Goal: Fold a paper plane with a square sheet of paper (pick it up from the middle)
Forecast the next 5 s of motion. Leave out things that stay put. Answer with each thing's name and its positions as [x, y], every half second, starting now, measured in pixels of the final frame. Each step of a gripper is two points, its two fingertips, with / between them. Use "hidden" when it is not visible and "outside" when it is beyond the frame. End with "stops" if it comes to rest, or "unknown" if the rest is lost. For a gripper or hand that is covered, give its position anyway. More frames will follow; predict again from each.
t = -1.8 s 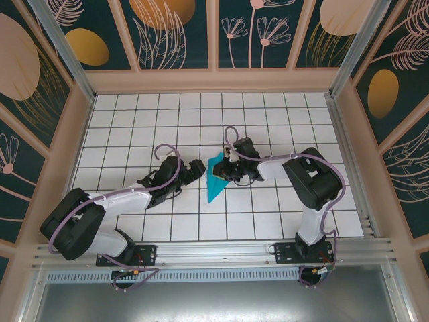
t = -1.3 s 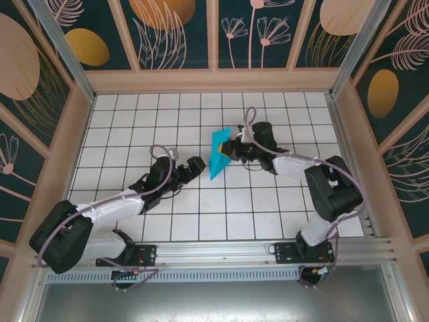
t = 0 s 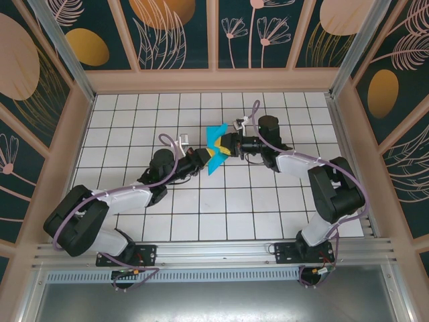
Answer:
blue folded paper: [217, 146] [193, 147] [178, 161] [180, 164] [180, 164] [185, 165] [196, 169] [205, 172] stops
robot's left gripper: [213, 153]/[213, 153] [189, 152]/[190, 151] [172, 166]/[179, 165] [170, 160]/[191, 152] [149, 168]/[168, 155] [147, 170]/[165, 157] [151, 175]/[169, 162] [165, 172]/[181, 160] [176, 176]/[191, 165] [184, 180]/[197, 170] [192, 179]/[200, 171]
robot's right gripper: [215, 144]/[215, 146] [230, 140]/[239, 147] [238, 144]/[249, 150] [232, 150]/[243, 155] [192, 168]/[194, 168] [186, 172]/[187, 172] [210, 180]/[211, 180] [210, 173]/[217, 173] [207, 174]/[212, 175] [211, 177]/[215, 178] [213, 176]/[217, 178]

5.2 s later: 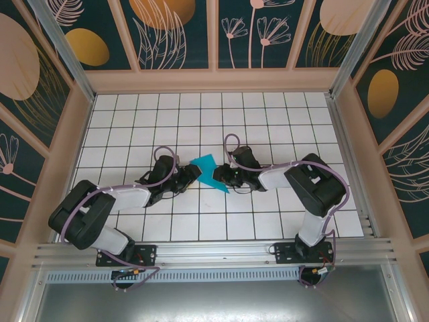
robot's left gripper: [193, 180]/[201, 173] [194, 183]/[201, 175] [198, 181]/[203, 175] [202, 177]/[205, 172] [204, 174]/[205, 174] [205, 175]/[205, 174] [205, 174]/[205, 173] [205, 173]/[205, 173] [195, 169]/[200, 162] [192, 174]/[196, 168] [199, 176]/[201, 172]
robot's right gripper: [213, 176]/[217, 178] [213, 176]/[217, 178] [214, 176]/[217, 178] [212, 175]/[218, 178] [214, 171]/[223, 173] [215, 179]/[228, 172] [216, 187]/[224, 179] [215, 180]/[218, 177] [216, 175]/[216, 175] [214, 176]/[214, 176] [212, 180]/[213, 180]

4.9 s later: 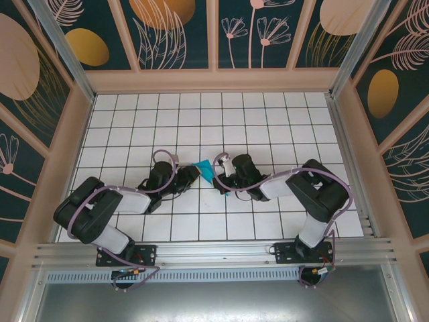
robot's left gripper: [198, 175]/[201, 172] [202, 176]/[204, 174] [206, 177]/[207, 175] [209, 176]/[209, 175] stops
robot's right gripper: [213, 180]/[213, 180] [213, 180]/[213, 180] [214, 180]/[214, 180] [214, 180]/[214, 180] [214, 180]/[214, 180] [213, 181]/[215, 181] [216, 183]/[218, 183] [217, 184]/[218, 184] [219, 188]/[222, 188] stops

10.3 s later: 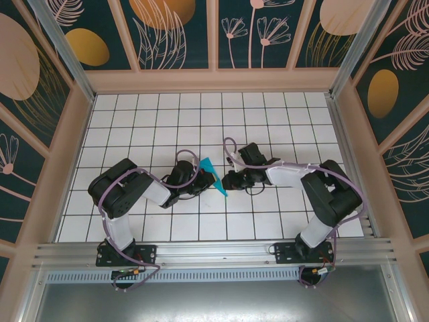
blue folded paper: [211, 174] [211, 174] [211, 174] [217, 180] [217, 179] [214, 172] [215, 174] [217, 175] [220, 179] [217, 176] [214, 170]
robot's left gripper: [215, 179]/[215, 179] [215, 179]/[215, 179] [214, 180]/[214, 179] [213, 180]/[213, 179] [214, 179]/[215, 179] [210, 172]/[210, 172] [209, 171]/[209, 170] [208, 171]/[209, 170] [208, 170]/[209, 170] [207, 162]/[210, 161] [213, 172]/[213, 172]
robot's right gripper: [223, 186]/[225, 186] [221, 189]/[221, 189] [221, 190]/[221, 190] [227, 198]/[227, 198] [224, 189]/[224, 189] [216, 177]/[218, 177] [217, 182]/[218, 182] [220, 187]/[221, 187] [225, 193]/[225, 192] [222, 189]/[222, 189] [218, 183]/[218, 183]

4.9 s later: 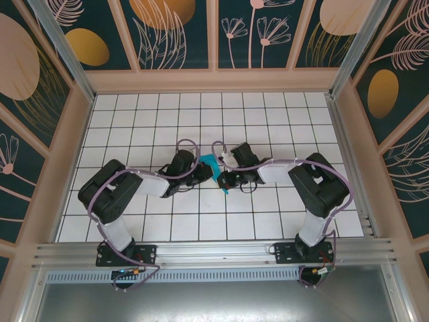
robot's right gripper: [218, 183]/[218, 183] [221, 175]/[224, 175] [225, 181]/[229, 182] [225, 185]/[226, 186] [224, 188]/[224, 188] [224, 189]/[224, 189] [222, 178]/[225, 178] [216, 181]/[216, 181] [215, 184]/[215, 184] [218, 189]/[218, 189] [221, 195]/[221, 195]

